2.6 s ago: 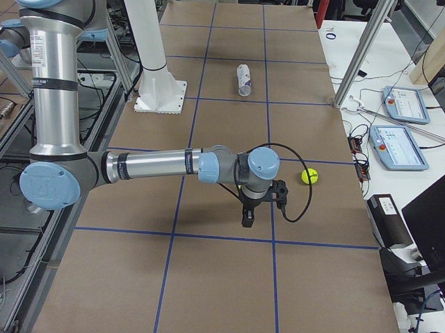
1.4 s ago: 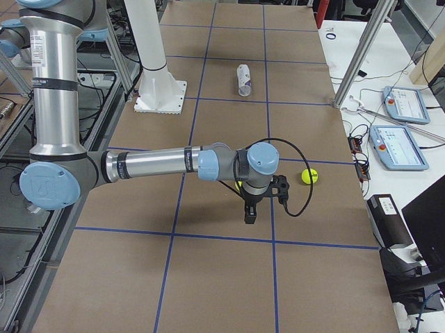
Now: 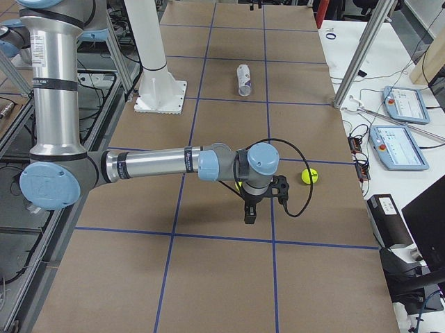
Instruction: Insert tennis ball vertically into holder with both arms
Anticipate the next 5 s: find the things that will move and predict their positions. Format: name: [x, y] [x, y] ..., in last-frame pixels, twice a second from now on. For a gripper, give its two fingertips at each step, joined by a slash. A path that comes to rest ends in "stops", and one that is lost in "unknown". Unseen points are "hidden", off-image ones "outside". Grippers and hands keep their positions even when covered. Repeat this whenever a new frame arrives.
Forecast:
robot's left gripper: [260, 11]/[252, 13] [260, 32]/[248, 34] [259, 49]/[247, 52] [263, 66]/[249, 69] [261, 72]/[247, 75] [259, 74]/[244, 77] [258, 72]/[245, 76] [253, 77]/[239, 80] [253, 80]/[238, 83] [252, 85]/[237, 87] [252, 87]/[237, 89]

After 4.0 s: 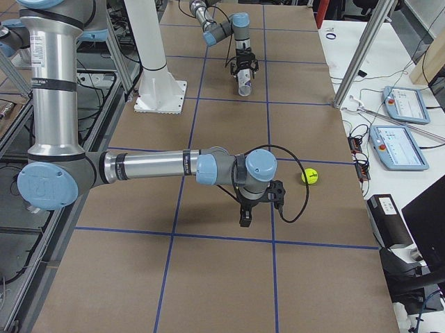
robot's left gripper: [253, 80]/[238, 82] [252, 85]/[237, 87] [252, 87]/[237, 89] [252, 88]/[237, 90] [252, 89]/[237, 91] [252, 90]/[237, 92] [252, 91]/[238, 92] [252, 91]/[240, 92] [254, 86]/[241, 88] [258, 78]/[245, 82] [259, 75]/[245, 78]

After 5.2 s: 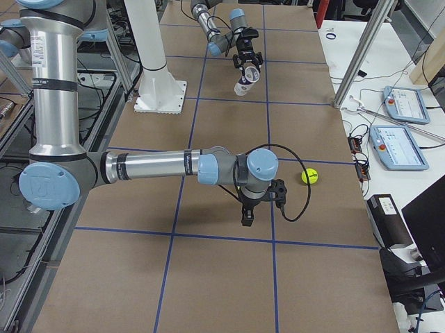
clear tennis ball can: [247, 81] [247, 81] [246, 80] [243, 82] [239, 84] [236, 85] stops
robot's left gripper: [259, 74]/[246, 76] [259, 70]/[246, 71] [257, 70]/[244, 70] [254, 69]/[240, 70] [246, 71]/[232, 72] [245, 70]/[231, 71] stops
robot's right gripper: [244, 198]/[245, 221] [247, 193]/[247, 217] [249, 184]/[251, 207] [252, 180]/[257, 202] [255, 180]/[261, 203] [256, 181]/[263, 203] [256, 180]/[264, 202] [257, 179]/[264, 202] stops

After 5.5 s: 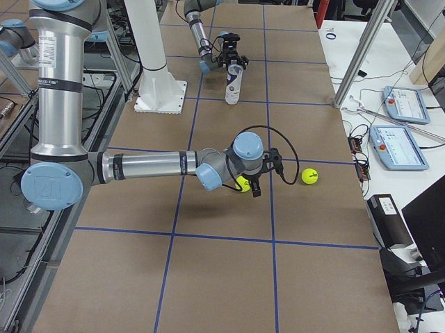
yellow tennis ball: [243, 184] [243, 184] [243, 184] [242, 184] [245, 168] [252, 132] [254, 104] [250, 85] [246, 70] [239, 64] [234, 61]
robot's right gripper: [250, 171]/[255, 191] [243, 169]/[248, 188] [244, 174]/[248, 191] [243, 177]/[247, 191] [244, 171]/[247, 183] [256, 127]/[259, 138] [256, 95]/[257, 106] [252, 81]/[252, 92] [248, 63]/[247, 73] [240, 56]/[239, 66] [236, 57]/[235, 67]

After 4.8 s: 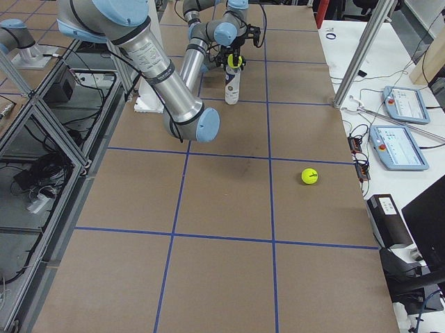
yellow tennis ball: [234, 61] [234, 61] [233, 62] hidden hidden hidden [232, 96] stops
yellow tennis ball: [309, 176] [309, 176] [309, 176] [309, 176] [309, 176] [309, 176] [309, 176] [309, 176] [309, 176] [297, 153] [280, 122]
robot's right gripper: [236, 57]/[236, 66] [236, 57]/[235, 67] [235, 58]/[234, 68] [235, 57]/[234, 69] [249, 74]/[248, 87] [279, 115]/[281, 129] [306, 152]/[308, 166] [309, 165]/[311, 179] [306, 169]/[309, 182] [307, 169]/[309, 179] [293, 129]/[293, 139]

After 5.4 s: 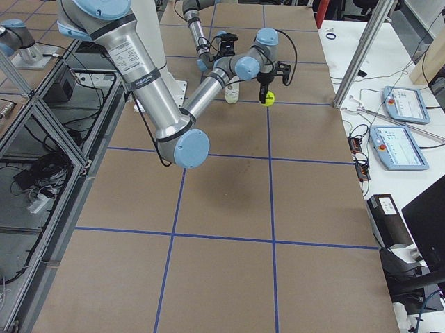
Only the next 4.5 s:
yellow tennis ball: [267, 99] [253, 84] [239, 69] [233, 66] [233, 75] [232, 83] [232, 87] stops
robot's left gripper: [242, 70]/[226, 70] [242, 70]/[226, 70] [242, 70]/[226, 70] [242, 70]/[226, 70] [242, 70]/[226, 70] [242, 70]/[226, 71] [242, 70]/[226, 71] [241, 67]/[225, 68] [243, 60]/[228, 61] [258, 50]/[244, 54]
robot's right gripper: [265, 93]/[263, 103] [238, 65]/[234, 74] [231, 58]/[228, 68] [233, 57]/[230, 67] [233, 58]/[230, 67] [234, 55]/[230, 69] [234, 55]/[230, 69] [242, 60]/[237, 74] [252, 73]/[249, 88] [263, 92]/[262, 106]

